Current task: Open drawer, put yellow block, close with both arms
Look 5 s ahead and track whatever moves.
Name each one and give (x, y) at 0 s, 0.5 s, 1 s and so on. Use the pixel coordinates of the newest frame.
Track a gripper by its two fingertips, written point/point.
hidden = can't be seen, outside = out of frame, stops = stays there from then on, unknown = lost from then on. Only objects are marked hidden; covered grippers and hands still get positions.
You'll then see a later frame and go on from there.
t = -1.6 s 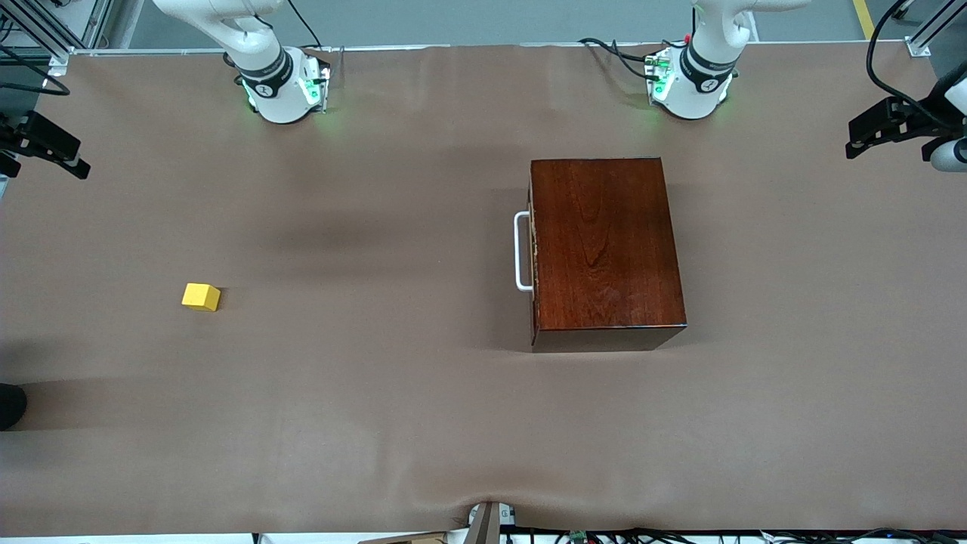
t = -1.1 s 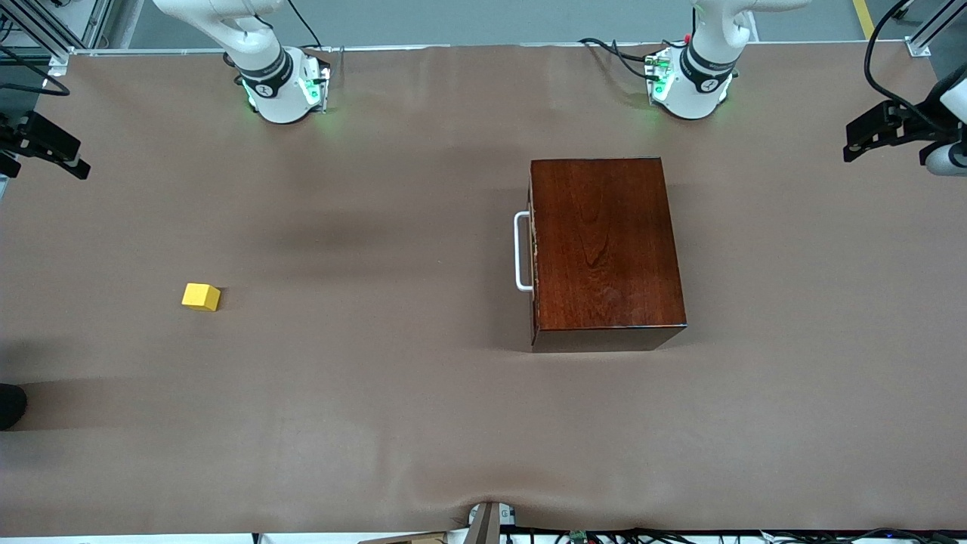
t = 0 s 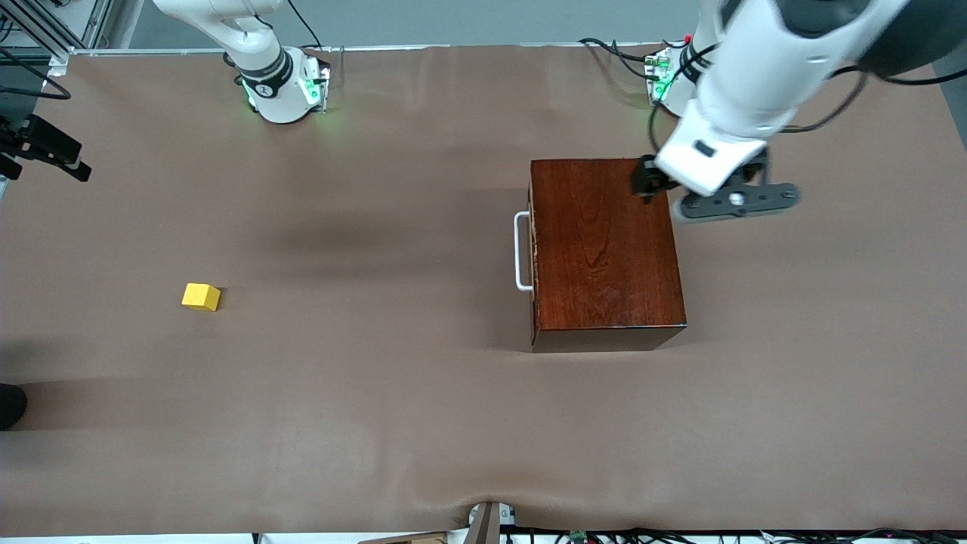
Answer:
wooden drawer with white handle: (594, 252) (594, 252) (594, 252) (594, 252) (594, 252) (594, 252) (594, 252) (594, 252) (594, 252) (585, 252) (568, 254)
robot's left gripper: (649, 199)/(711, 192) (554, 218)/(608, 203) (463, 241)/(510, 224) (434, 255)/(477, 239) (438, 261)/(482, 245) (443, 264)/(486, 250) (463, 260)/(506, 248) (480, 258)/(520, 248) (484, 262)/(523, 252) (471, 266)/(511, 255) (452, 269)/(492, 258)

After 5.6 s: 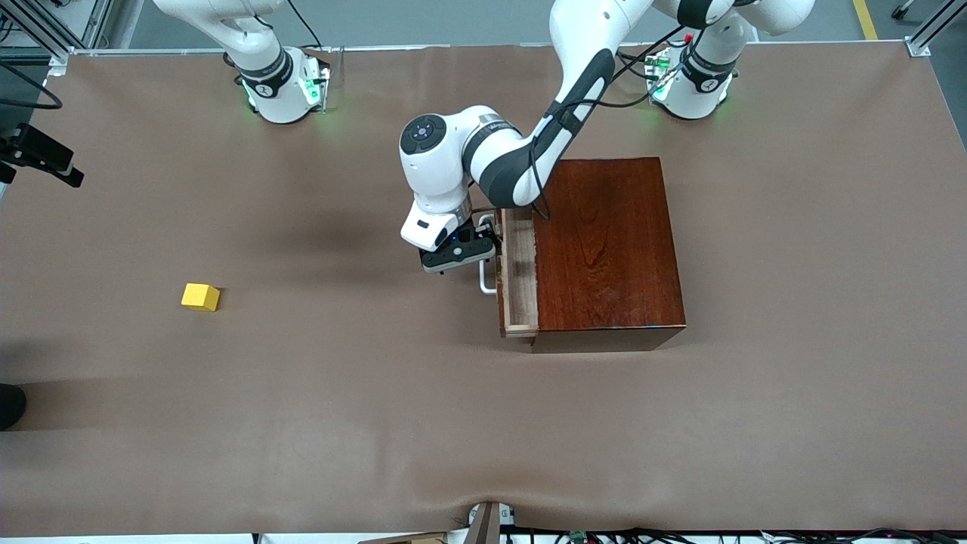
wooden drawer with white handle: (561, 254) (546, 254) (543, 254) (542, 254) (540, 255) (539, 255) (538, 255) (537, 255) (534, 256) stops
robot's left gripper: (442, 271)/(483, 260) (425, 267)/(467, 257) (425, 266)/(466, 257) (423, 267)/(465, 258) (418, 270)/(461, 261) (418, 270)/(461, 261) (418, 271)/(460, 263) (419, 273)/(461, 265) (406, 273)/(448, 267) stops

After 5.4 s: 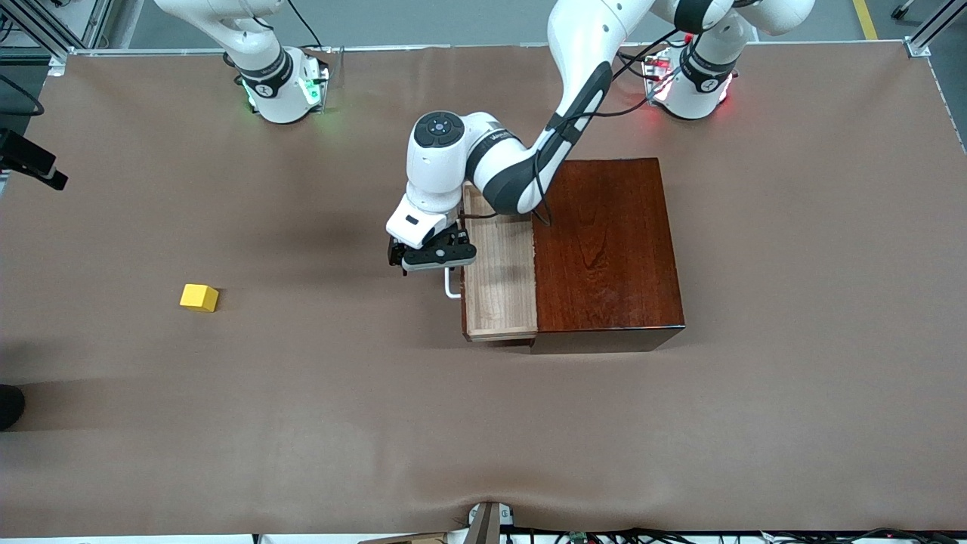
robot's left gripper: (405, 273)/(447, 268) (402, 271)/(445, 266) (379, 245)/(426, 241) (399, 249)/(447, 241) (461, 253)/(511, 242) (545, 248)/(599, 241) (632, 239)/(691, 234) (707, 223)/(769, 221) (792, 209)/(856, 206) (838, 192)/(905, 192) (837, 183)/(904, 184)
robot's right gripper: outside/(62, 184) outside/(62, 184) (0, 178)/(62, 184) (2, 190)/(64, 198) (6, 211)/(63, 222) (33, 231)/(82, 244) (78, 239)/(121, 251) (124, 264)/(165, 274) (160, 285)/(199, 290) (170, 292)/(208, 295) (180, 295)/(202, 297)

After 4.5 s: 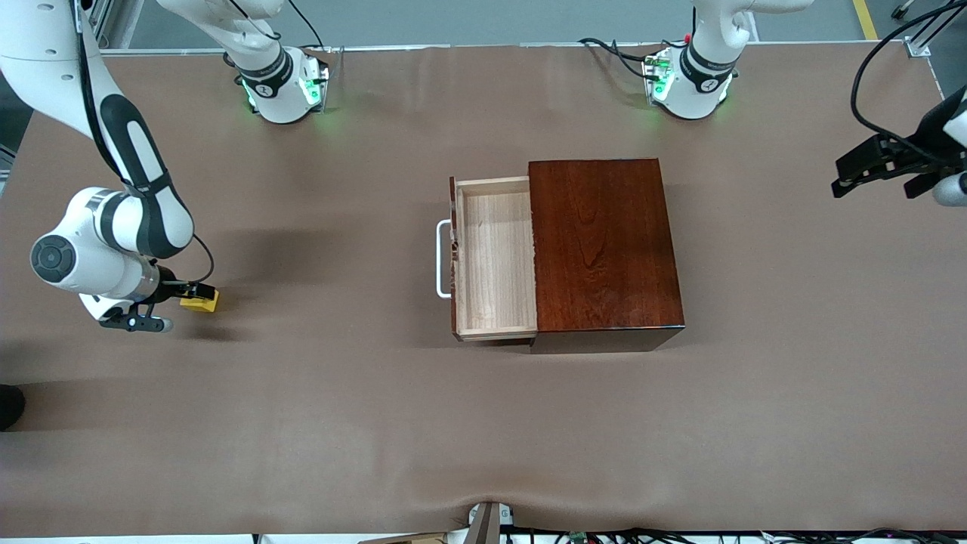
yellow block: (201, 298) (196, 299) (196, 297) (207, 282) (242, 257) (304, 247) (365, 237) (423, 228) (457, 228) (481, 230) (488, 236)
robot's right gripper: (170, 292)/(208, 295) (180, 295)/(202, 297) (178, 292)/(200, 295) (188, 273)/(212, 282) (226, 247)/(247, 261) (296, 232)/(314, 251) (361, 218)/(374, 242) (424, 218)/(432, 244) (463, 223)/(469, 249) (477, 223)/(483, 247) (486, 228)/(492, 252)

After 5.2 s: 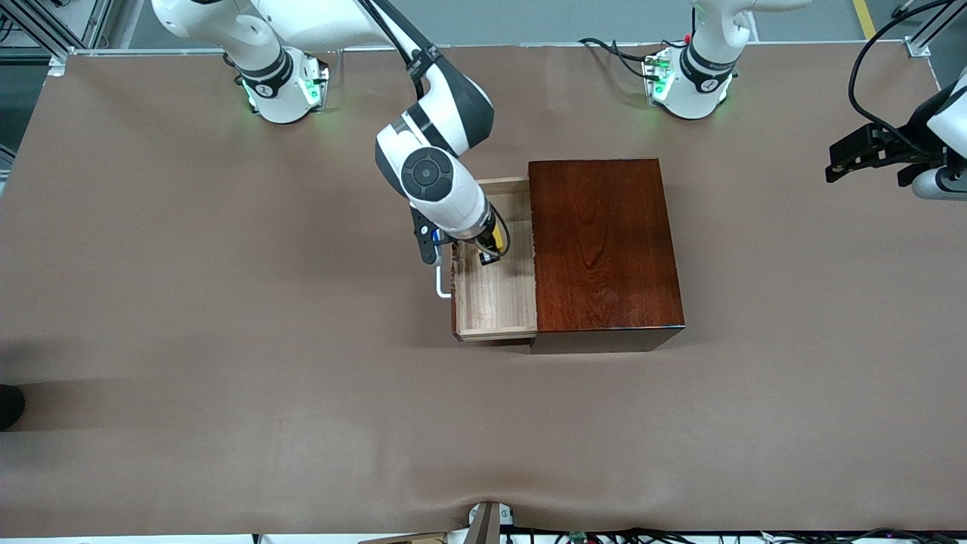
robot's right gripper: (488, 229)/(494, 252) (489, 231)/(495, 254) (486, 225)/(494, 260) (475, 212)/(489, 255) (435, 218)/(452, 263) (384, 228)/(405, 274) (291, 223)/(321, 265) (193, 207)/(236, 240) (104, 195)/(155, 216) (38, 185)/(96, 195) (42, 176)/(99, 186)

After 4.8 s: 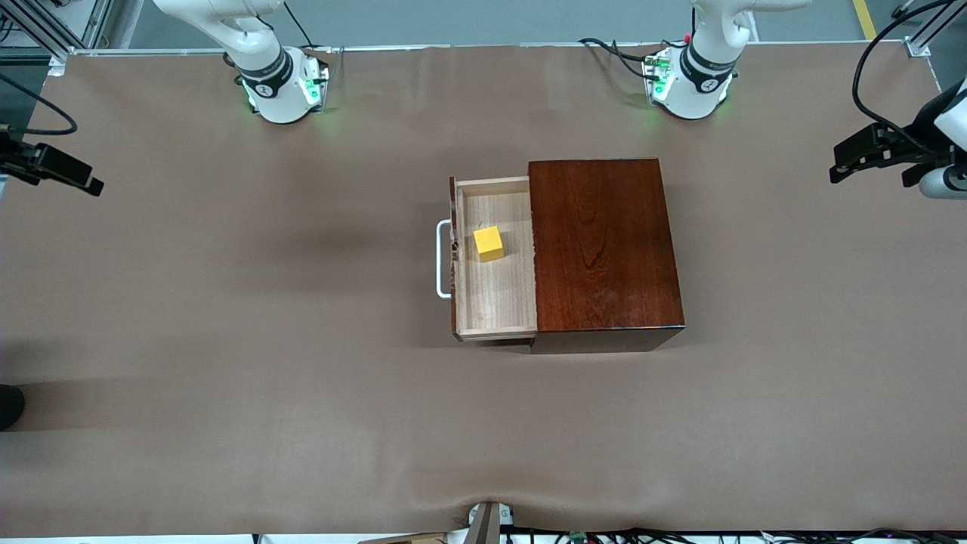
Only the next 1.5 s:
robot's left gripper: (834, 178)/(902, 181) (848, 178)/(917, 180) (848, 177)/(917, 179) (847, 164)/(918, 166)
robot's right gripper: (41, 180)/(98, 190) (17, 167)/(79, 176) stops

